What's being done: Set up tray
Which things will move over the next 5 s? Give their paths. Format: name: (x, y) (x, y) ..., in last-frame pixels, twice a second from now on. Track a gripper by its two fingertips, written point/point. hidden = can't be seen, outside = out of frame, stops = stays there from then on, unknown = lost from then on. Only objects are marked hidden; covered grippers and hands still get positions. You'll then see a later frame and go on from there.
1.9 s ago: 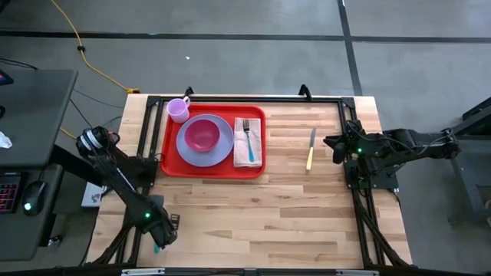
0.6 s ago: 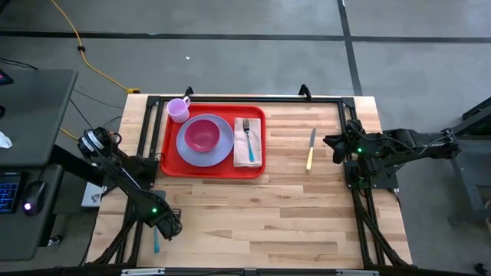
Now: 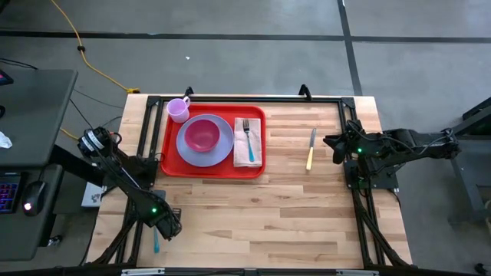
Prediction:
spoon with teal handle: (156, 228) (156, 228) (160, 228) (163, 228) (168, 228) (174, 229) (186, 221) (202, 207) (219, 177) (235, 153) (249, 141)
robot's left gripper: (152, 219)/(159, 219) (154, 217)/(161, 218) (163, 215)/(170, 215) (164, 219)/(170, 219) (168, 221)/(170, 221) (172, 221)/(172, 221) (181, 220)/(181, 220) (202, 203)/(202, 203) (222, 169)/(222, 169) (234, 143)/(234, 143) (253, 131)/(253, 131)

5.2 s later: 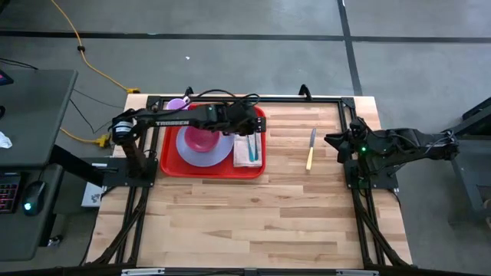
spoon with teal handle: (255, 138) (250, 137) (245, 136) (243, 138) (241, 139) stops
robot's left gripper: (255, 129)/(255, 129) (246, 127)/(246, 127) (245, 130)/(245, 130) (242, 131)/(242, 131) (241, 133)/(241, 133) (239, 136)/(240, 136) stops

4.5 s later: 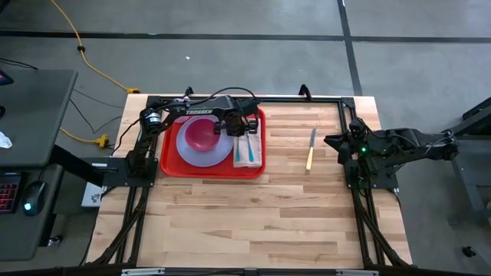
robot's left gripper: (237, 136)/(239, 136) (237, 136)/(239, 136) (238, 137)/(240, 137) (237, 138)/(239, 138) (238, 138)/(240, 138) (239, 138)/(240, 138) (239, 137)/(240, 137) (238, 137)/(244, 136) (241, 133)/(248, 133) (244, 134)/(252, 134) (240, 137)/(247, 137)

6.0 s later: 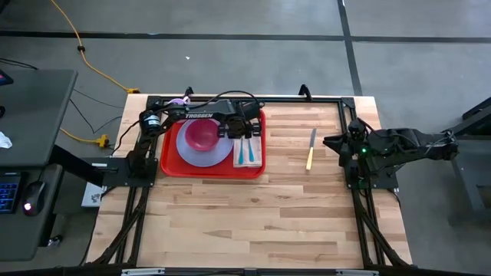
robot's left gripper: (239, 138)/(246, 138) (239, 141)/(246, 141) (236, 138)/(244, 138) (235, 131)/(244, 132) (233, 130)/(242, 133) (226, 121)/(235, 123) (206, 114)/(215, 116) (181, 121)/(190, 121) (176, 127)/(184, 127) stops
robot's right gripper: (322, 142)/(323, 140) (322, 142)/(323, 140) (322, 142)/(323, 140) (321, 146)/(322, 143) (308, 152)/(309, 148) (293, 152)/(294, 149) (276, 146)/(276, 143) (253, 138)/(254, 135) (248, 130)/(250, 128) (244, 130)/(245, 127) (245, 133)/(246, 131)

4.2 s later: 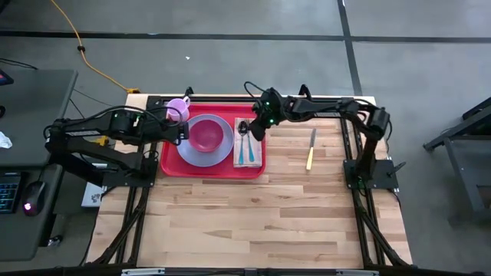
robot's right gripper: (246, 128)/(248, 126) (245, 133)/(246, 130) (244, 131)/(246, 128) (244, 128)/(246, 125) (244, 125)/(245, 122) (243, 127)/(244, 125) (241, 125)/(242, 122) (243, 126)/(244, 123) (242, 126)/(244, 124) (244, 122)/(245, 119) (260, 115)/(262, 111)

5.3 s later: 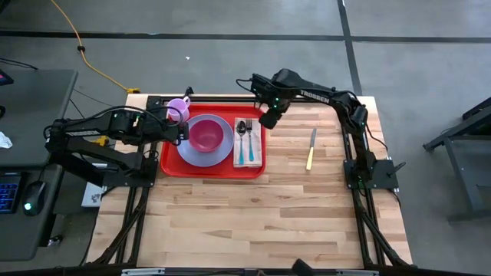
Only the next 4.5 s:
robot's left gripper: (175, 126)/(183, 127) (166, 123)/(173, 124) (177, 128)/(181, 130) (187, 138)/(190, 142) (186, 140)/(188, 145) (181, 139)/(182, 144) (180, 141)/(181, 145) (181, 148)/(181, 153) (180, 154)/(180, 159) (180, 154)/(180, 159)
robot's right gripper: (276, 117)/(279, 114) (288, 114)/(290, 111) (305, 115)/(308, 113) (306, 136)/(310, 135) (307, 147)/(311, 147) (309, 148)/(313, 147) (311, 151)/(314, 150) (309, 155)/(313, 154) (308, 153)/(309, 153) (306, 152)/(306, 152)

